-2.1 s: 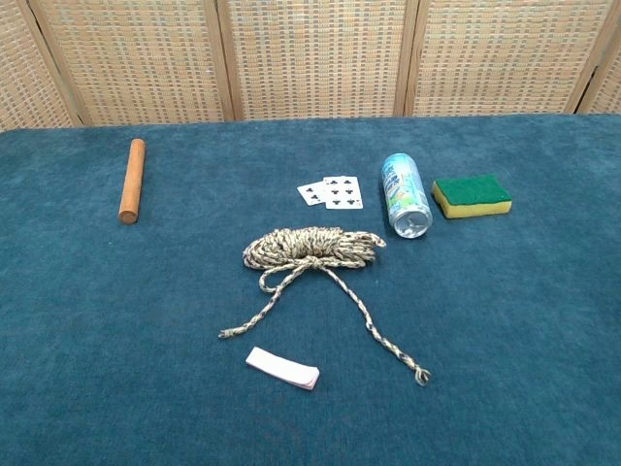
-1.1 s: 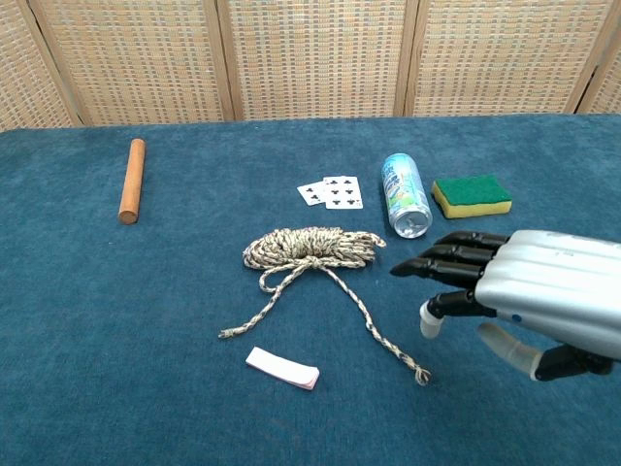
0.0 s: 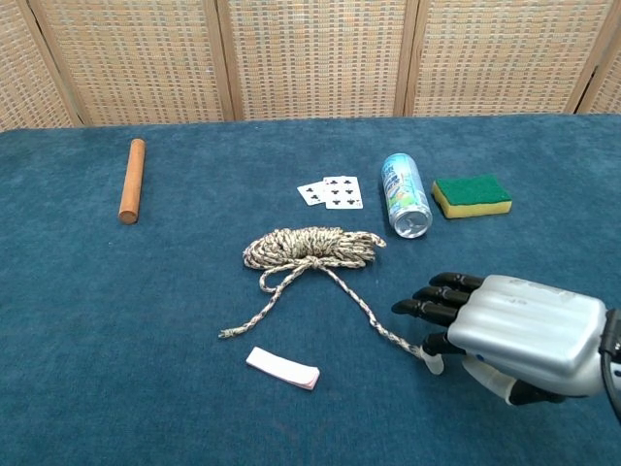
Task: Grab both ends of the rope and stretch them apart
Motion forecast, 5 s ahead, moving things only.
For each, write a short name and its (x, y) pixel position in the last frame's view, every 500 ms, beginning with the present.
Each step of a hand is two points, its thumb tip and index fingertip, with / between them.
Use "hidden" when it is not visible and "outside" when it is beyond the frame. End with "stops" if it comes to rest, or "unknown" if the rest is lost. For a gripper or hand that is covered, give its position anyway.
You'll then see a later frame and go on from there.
left robot hand: outside outside outside outside outside outside (28, 309)/(104, 183) (108, 314)/(169, 230) (198, 330)/(240, 286) (224, 346)/(258, 302) (237, 338)/(266, 294)
right robot hand: (466, 362)/(437, 371) (481, 334)/(447, 317) (459, 339)/(433, 312) (441, 341)/(426, 320) (441, 341)/(430, 325) (436, 337)/(432, 326) (441, 317)/(437, 309) (441, 310)/(438, 302) (437, 314)/(434, 307) (437, 317)/(433, 310) (440, 319)/(436, 312)

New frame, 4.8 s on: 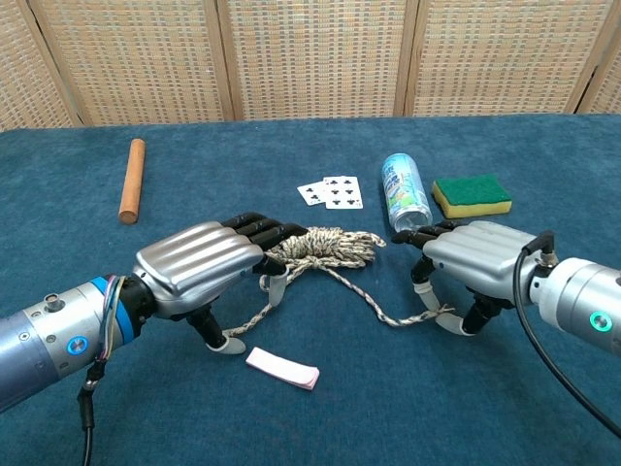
coiled braided rope: (316, 260) (316, 260) (315, 258) (314, 258) (314, 258) (314, 258) (314, 258) (312, 256) (307, 251) (298, 251) (293, 256)
left robot hand: (242, 348)/(274, 303) (229, 325)/(254, 281) (214, 311)/(237, 270) (210, 306)/(230, 278) (210, 302)/(224, 284) (211, 303)/(222, 291) (211, 299)/(216, 292) (190, 285)/(193, 278) (122, 242)/(125, 235) (65, 223)/(68, 215) (43, 225)/(65, 159)
right robot hand: (440, 318)/(436, 311) (441, 321)/(437, 313) (440, 322)/(436, 314) (441, 320)/(437, 312) (441, 318)/(437, 310) (441, 317)/(437, 309) (443, 317)/(439, 310) (454, 306)/(450, 299) (495, 267)/(490, 259) (552, 242)/(547, 234) (575, 234)/(543, 167)

